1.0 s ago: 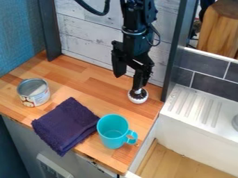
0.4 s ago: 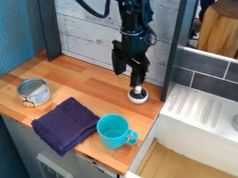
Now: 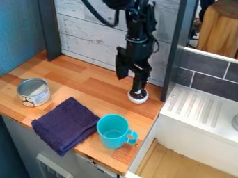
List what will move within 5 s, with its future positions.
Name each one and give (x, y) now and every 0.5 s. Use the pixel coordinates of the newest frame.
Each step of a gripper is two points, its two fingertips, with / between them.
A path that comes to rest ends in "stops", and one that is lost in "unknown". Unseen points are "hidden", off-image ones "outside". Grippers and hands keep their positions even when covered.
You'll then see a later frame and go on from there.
white toy mushroom: (138, 95) (138, 95) (138, 95) (137, 92) (138, 81) (91, 60) (64, 59) (60, 67) (51, 68) (48, 68) (48, 68)
black robot gripper: (122, 78)/(136, 91) (124, 83)/(138, 97) (129, 87)/(141, 98) (134, 88)/(138, 93) (135, 77)/(139, 82) (87, 57)/(91, 61) (60, 57)/(65, 61) (55, 66)/(60, 69) (43, 65)/(52, 68) (32, 62)/(50, 66) (42, 66)/(64, 72)

